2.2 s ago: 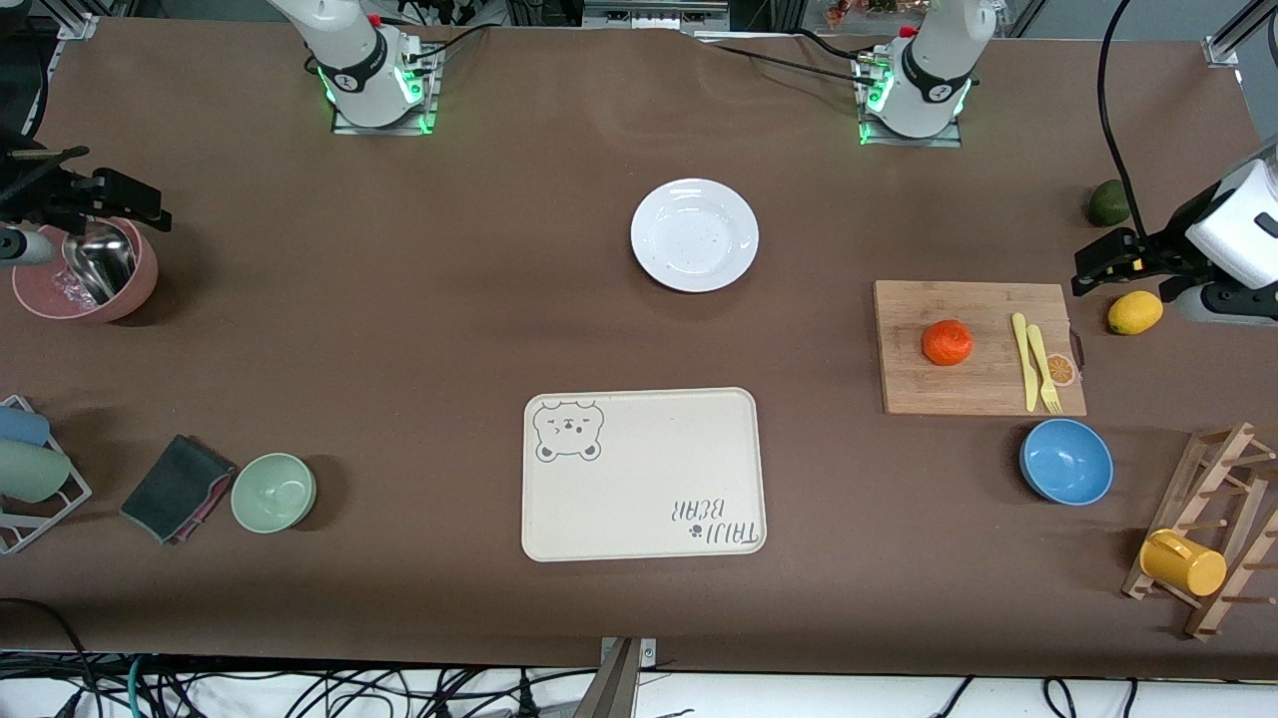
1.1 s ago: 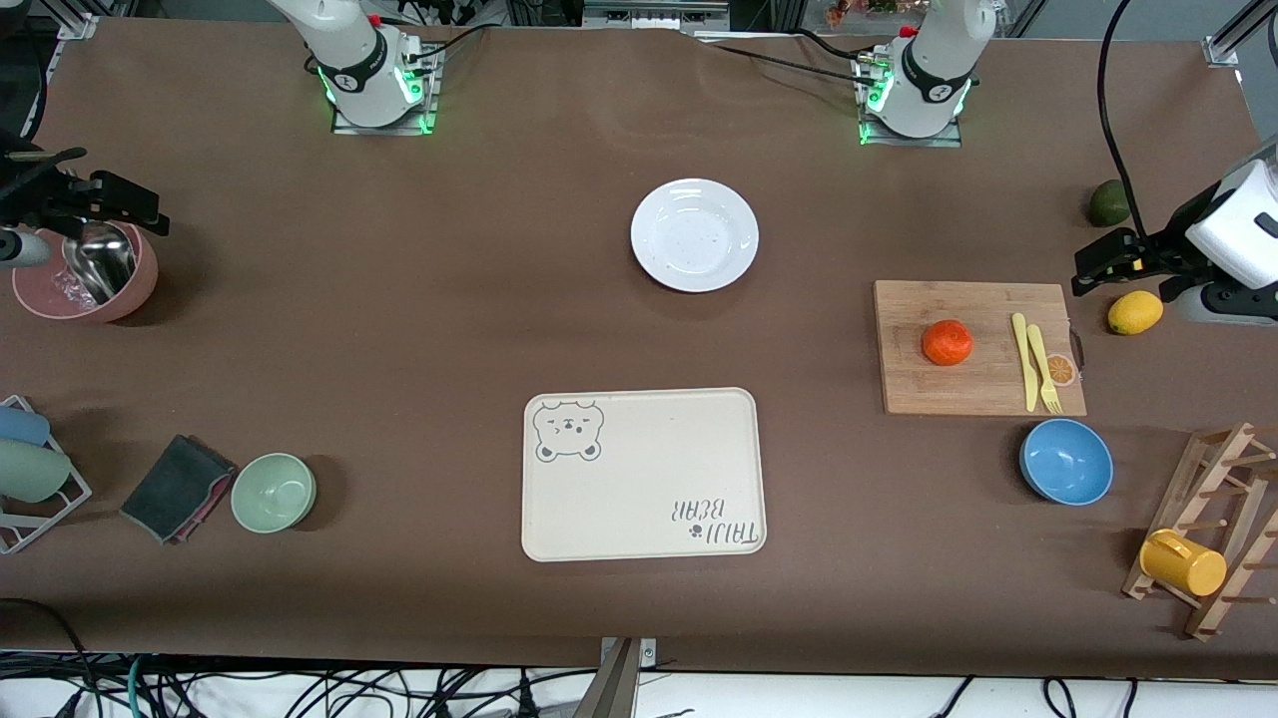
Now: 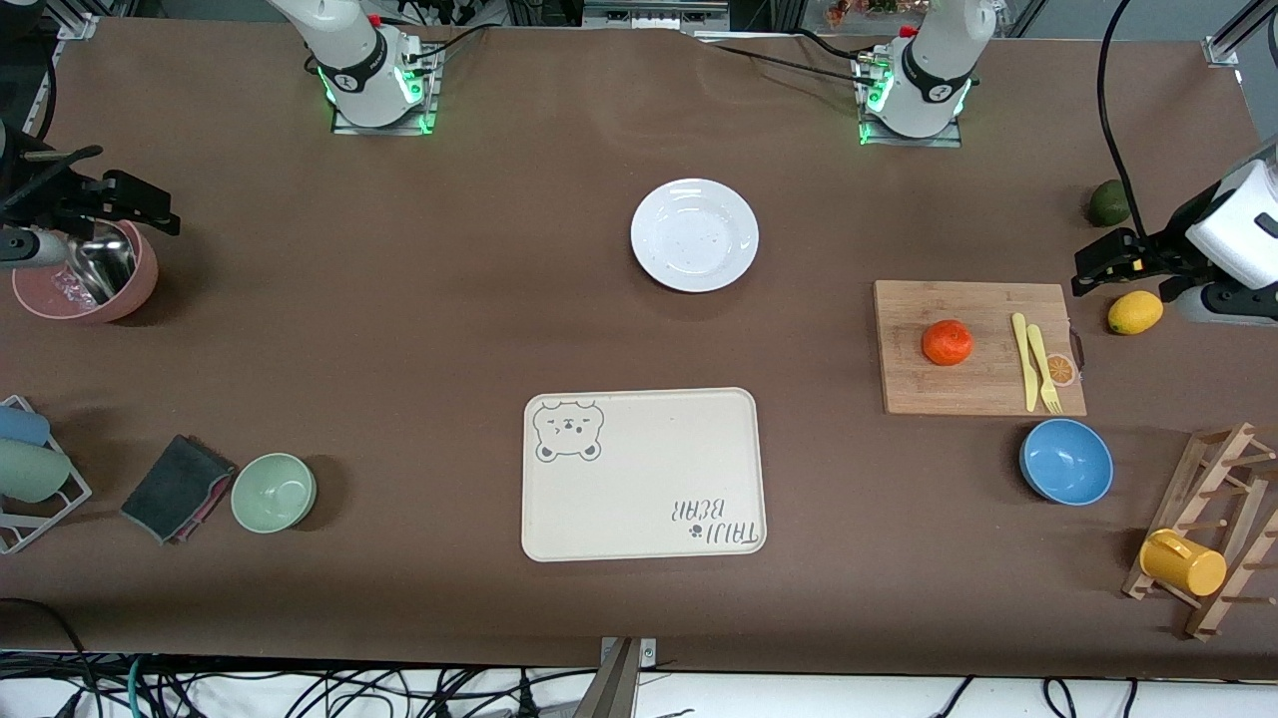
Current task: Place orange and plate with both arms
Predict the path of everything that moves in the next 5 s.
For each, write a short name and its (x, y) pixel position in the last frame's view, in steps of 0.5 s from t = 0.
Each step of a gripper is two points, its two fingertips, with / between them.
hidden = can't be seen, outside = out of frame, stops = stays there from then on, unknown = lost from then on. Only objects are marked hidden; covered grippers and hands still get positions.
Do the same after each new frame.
robot's left gripper: (1077, 287)/(1158, 293) (1077, 287)/(1158, 293) (1077, 287)/(1158, 293) (1075, 288)/(1156, 294) (1070, 291)/(1150, 297) (1028, 319)/(1099, 325) (995, 328)/(1058, 334) (971, 326)/(1029, 331) (937, 326)/(989, 330) (926, 329)/(977, 333) (921, 337)/(971, 341)

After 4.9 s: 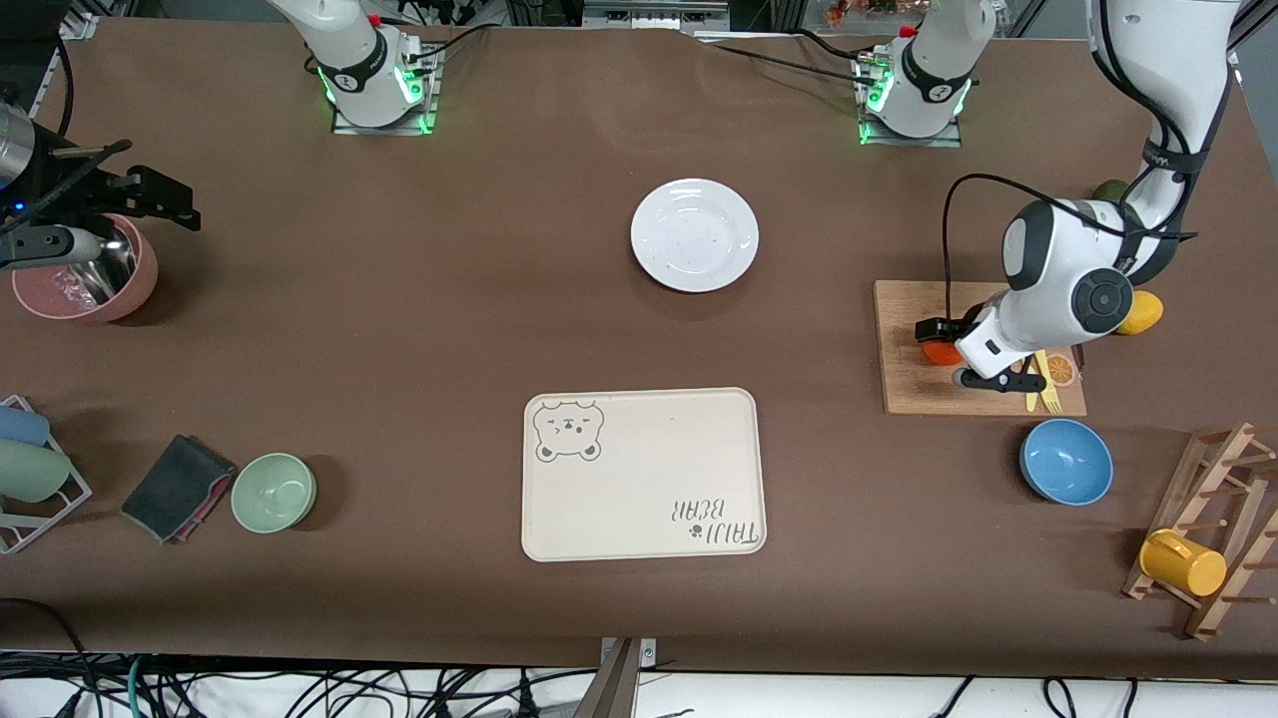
orange: (946, 343) (946, 343) (945, 343) (939, 344) (919, 343) (807, 301) hidden hidden hidden (679, 239) (679, 239)
robot's left gripper: (922, 336)/(972, 340) (918, 341)/(968, 345) (915, 342)/(963, 346) (918, 344)/(956, 346) (892, 348)/(932, 350) (774, 309)/(814, 305) (684, 246)/(723, 239) (663, 238)/(701, 232) (660, 243)/(706, 234) (667, 255)/(716, 240) (757, 288)/(813, 275)

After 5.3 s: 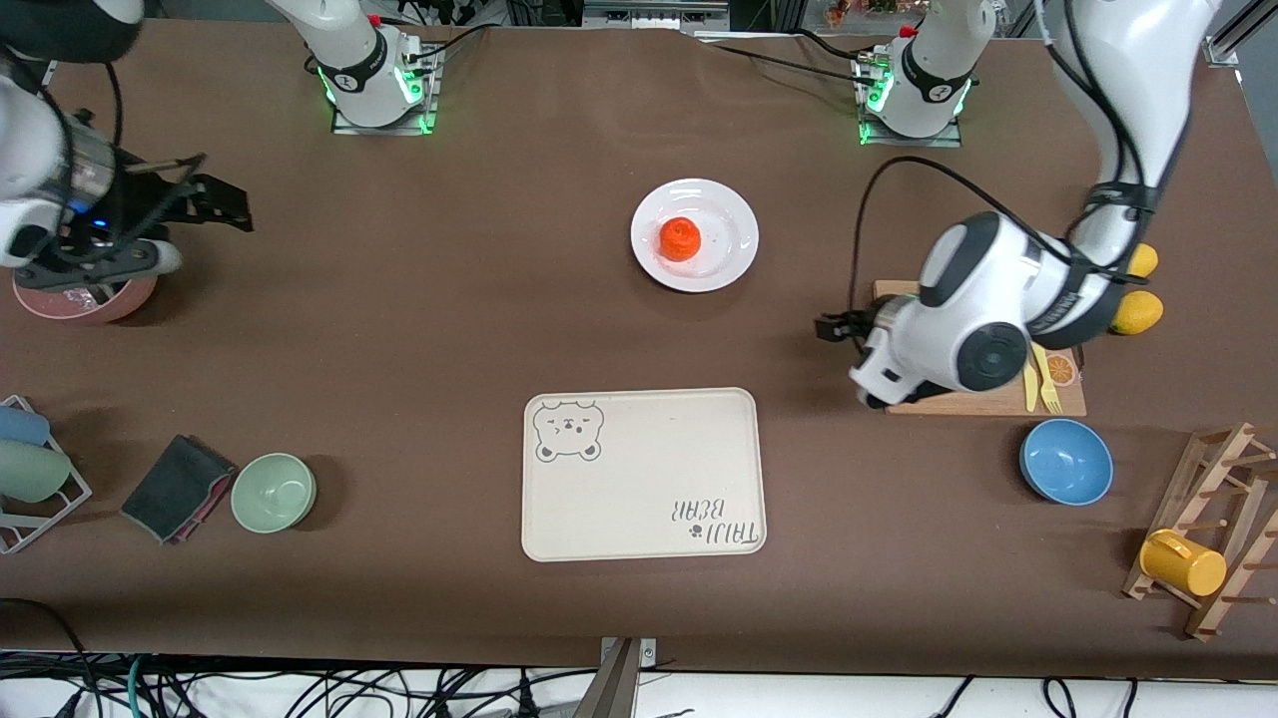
orange: (679, 239) (679, 239) (679, 239) (679, 239) (679, 239) (679, 239) (679, 239) (683, 238) (685, 251) (673, 330) (662, 410)
white plate: (695, 235) (695, 235) (695, 235) (695, 235) (695, 235) (695, 235) (695, 235) (698, 235) (699, 250) (688, 332) (677, 415)
robot's left gripper: (826, 317)/(882, 305) (934, 362)/(992, 346) (1009, 377)/(1071, 357) (1031, 375)/(1093, 353) (1054, 351)/(1121, 326) (1068, 299)/(1145, 283) (1076, 276)/(1155, 272) (1080, 274)/(1159, 273) (1082, 268)/(1164, 273) (1074, 270)/(1156, 274) (1069, 269)/(1151, 274)
robot's right gripper: (168, 237)/(243, 224) (300, 247)/(357, 229) (465, 272)/(499, 266) (571, 251)/(600, 239) (599, 249)/(623, 232) (620, 246)/(641, 231) (627, 247)/(647, 232) (647, 234)/(659, 226) (654, 240)/(656, 239) (657, 309)/(658, 308) (629, 391)/(630, 391)

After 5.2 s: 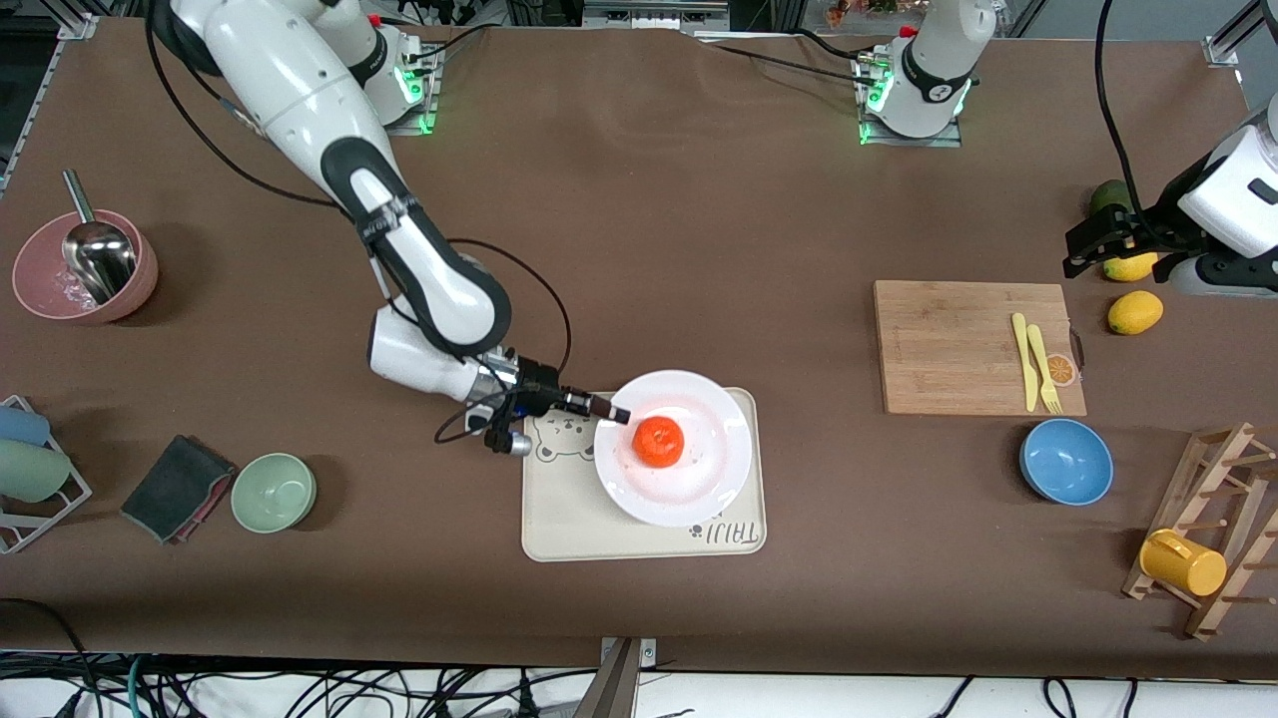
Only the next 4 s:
orange: (657, 441) (645, 479) stops
white plate: (673, 447) (658, 483) stops
robot's right gripper: (626, 420)/(627, 421) (614, 459)/(615, 459) (599, 459)/(619, 456) (556, 469)/(598, 448) (437, 425)/(487, 396) (329, 334)/(395, 319) (150, 260)/(230, 257) (140, 216)/(216, 216) (125, 243)/(201, 244)

